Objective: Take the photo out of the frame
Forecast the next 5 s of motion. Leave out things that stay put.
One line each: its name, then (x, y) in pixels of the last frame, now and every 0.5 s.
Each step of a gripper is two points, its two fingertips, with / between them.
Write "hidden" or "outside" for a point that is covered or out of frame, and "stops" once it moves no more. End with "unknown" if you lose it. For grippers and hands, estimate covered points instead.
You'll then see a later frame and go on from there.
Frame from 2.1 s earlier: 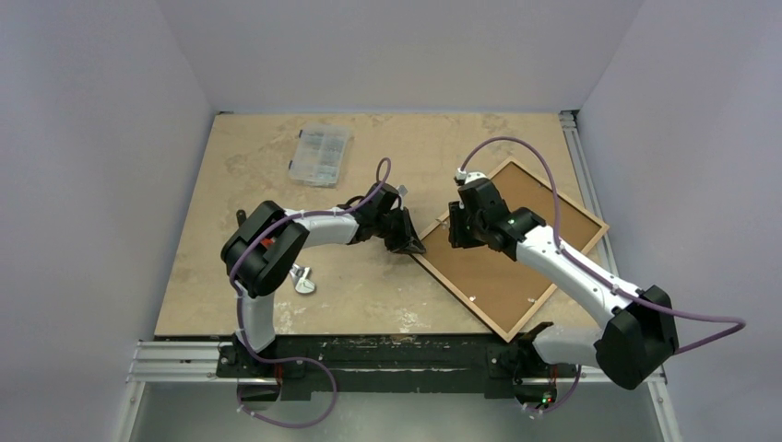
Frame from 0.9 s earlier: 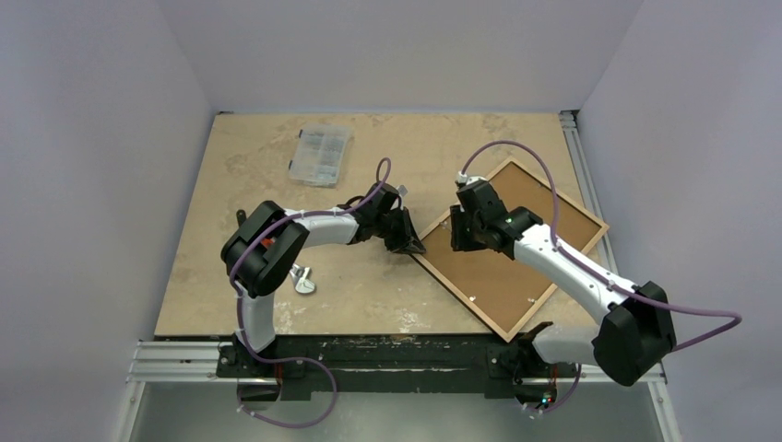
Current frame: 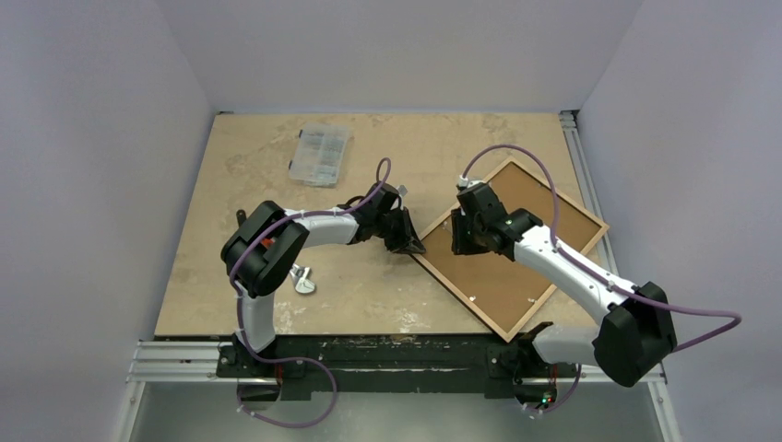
black and yellow screwdriver: (462, 239) (462, 242) (465, 243) (487, 231) (507, 217) (502, 203) (494, 201) (490, 201) stops
robot's left gripper: (424, 251)/(424, 251) (424, 251)/(424, 251) (424, 251)/(424, 251) (415, 230)/(431, 228) (414, 230)/(433, 233) (418, 241)/(422, 242) (411, 247)/(415, 247) stops
robot's right gripper: (455, 248)/(463, 247) (456, 250)/(463, 250) (461, 253)/(469, 252) (481, 235)/(489, 236) (501, 221)/(509, 224) (497, 209)/(504, 212) (485, 205)/(492, 208) (482, 207)/(488, 209) stops

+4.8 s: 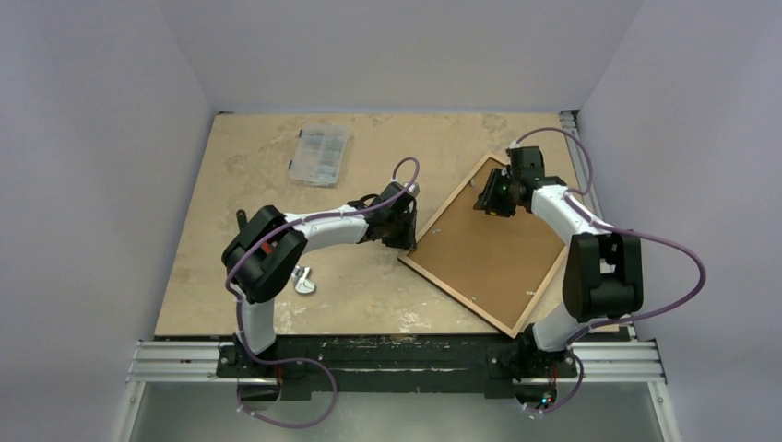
wooden picture frame with brown backing: (499, 237) (499, 235) (498, 234) (497, 234) (497, 234) (497, 234) (497, 234) (500, 232) (479, 219) stops
black and yellow screwdriver: (486, 201) (485, 201) (487, 191) (496, 192) (506, 210) (507, 218) (502, 218) (501, 219) (478, 225) (447, 249) (438, 262)
robot's left gripper: (411, 247)/(415, 248) (411, 247)/(415, 247) (412, 245)/(416, 246) (412, 246)/(416, 247) (401, 250)/(416, 251) (411, 289)/(431, 277) (447, 303)/(460, 286) (459, 290)/(460, 288) (410, 242)/(412, 241) (401, 229)/(403, 228) (402, 230)/(404, 230)
robot's right gripper: (477, 207)/(484, 209) (476, 208)/(483, 211) (484, 202)/(491, 204) (492, 183)/(500, 186) (497, 227)/(505, 229) (500, 232)/(508, 233) (495, 232)/(502, 232) (494, 232)/(502, 232) (481, 238)/(488, 238) (441, 266)/(448, 265) (433, 282)/(440, 281)

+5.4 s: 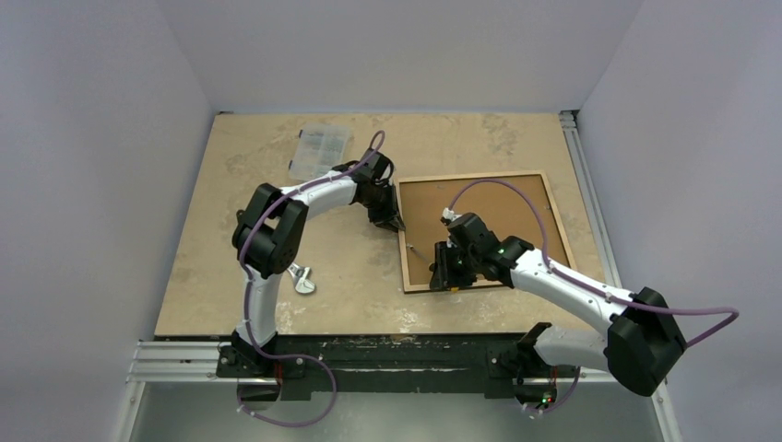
black and yellow screwdriver: (436, 269) (434, 269) (431, 269) (432, 267) (435, 263) (439, 260) (443, 256) (448, 256) (454, 258) (457, 261) (458, 264)
robot's left gripper: (402, 230)/(404, 230) (402, 230)/(404, 230) (402, 230)/(404, 230) (404, 230)/(406, 230) (405, 230)/(407, 230) (406, 231)/(407, 230) (399, 234)/(410, 230) (401, 259)/(413, 256) (404, 269)/(417, 268) (403, 276)/(414, 274) (406, 275)/(408, 275)
robot's right gripper: (432, 285)/(439, 285) (430, 287)/(437, 286) (427, 285)/(434, 285) (428, 283)/(435, 283) (430, 281)/(437, 281) (439, 272)/(447, 272) (438, 271)/(445, 271) (446, 276)/(453, 276) (450, 274)/(457, 273) (453, 278)/(460, 278) (455, 281)/(462, 281)

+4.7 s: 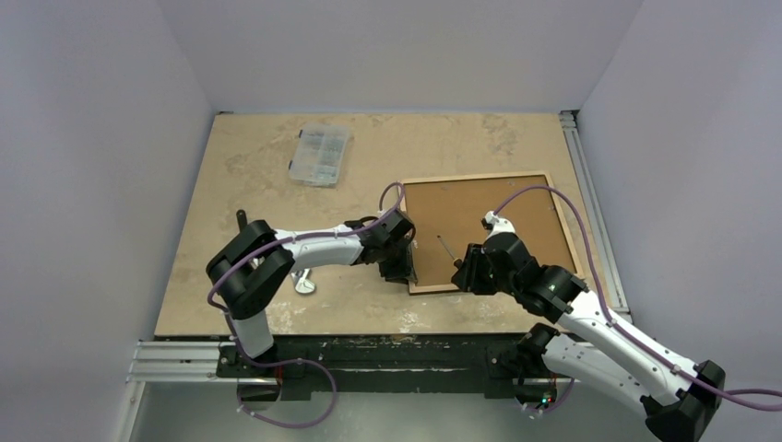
wooden picture frame with brown backing: (486, 228) (482, 226) (480, 223) (480, 223) (480, 223) (480, 221) (477, 212) (472, 209) stops
black and yellow screwdriver: (458, 263) (459, 265) (461, 265) (463, 265) (469, 266) stops
robot's left gripper: (410, 281)/(415, 280) (395, 259)/(400, 259) (380, 260)/(404, 251) (409, 285)/(427, 265) (421, 280)/(431, 260) (423, 272)/(427, 264) (406, 244)/(409, 240) (388, 221)/(389, 220) (384, 223)/(394, 219) (410, 257)/(421, 242) (436, 260)/(444, 247)

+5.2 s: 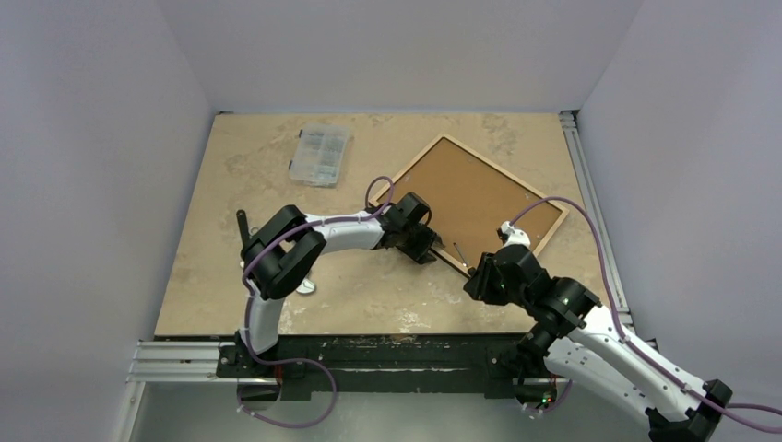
black and yellow screwdriver: (472, 271) (473, 270) (468, 273) (453, 278) (454, 283) (454, 287) (453, 289) (453, 287) (455, 280) (455, 274) (443, 261)
robot's left gripper: (436, 257)/(442, 247) (439, 253)/(441, 250) (420, 239)/(423, 237) (418, 238)/(421, 237) (419, 238)/(422, 237) (419, 238)/(422, 237) (419, 238)/(422, 237) (419, 239)/(422, 237) (419, 239)/(422, 237) (420, 239)/(431, 234) (400, 225)/(412, 217)
robot's right gripper: (466, 287)/(473, 288) (468, 286)/(475, 287) (464, 289)/(471, 289) (448, 293)/(456, 294) (451, 301)/(458, 301) (449, 305)/(456, 305) (448, 309)/(455, 309) (446, 307)/(452, 307) (448, 301)/(455, 301) (451, 293)/(458, 294) (441, 281)/(448, 281)

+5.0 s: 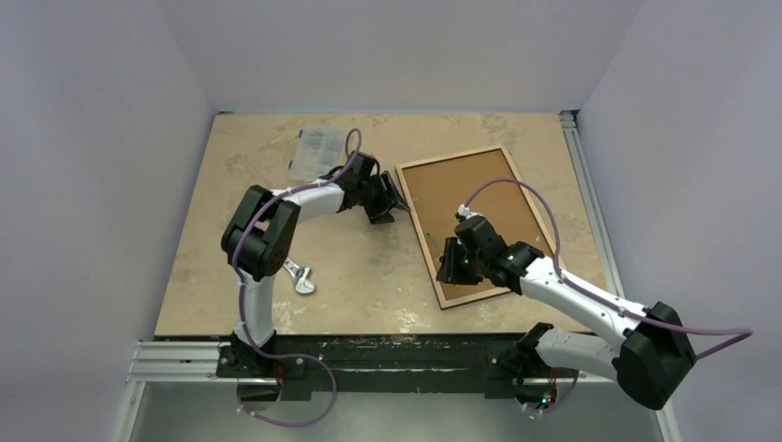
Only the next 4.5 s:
black and yellow screwdriver: (442, 260) (437, 239) (432, 231) (430, 228) (428, 225) (426, 220) (426, 210) (437, 196) (467, 194) (489, 223)
robot's left gripper: (397, 219)/(409, 210) (395, 199)/(409, 191) (402, 191)/(406, 189) (405, 190)/(406, 189) (405, 189)/(406, 188) (406, 189)/(407, 188) (407, 190)/(408, 189) (406, 193)/(410, 189) (405, 201)/(416, 194) (419, 247)/(430, 243)
robot's right gripper: (439, 277)/(446, 278) (433, 255)/(440, 255) (426, 247)/(433, 247) (425, 246)/(431, 247) (422, 244)/(428, 244) (420, 238)/(426, 239) (419, 226)/(426, 228) (431, 205)/(438, 206) (457, 214)/(465, 215) (481, 241)/(488, 243)

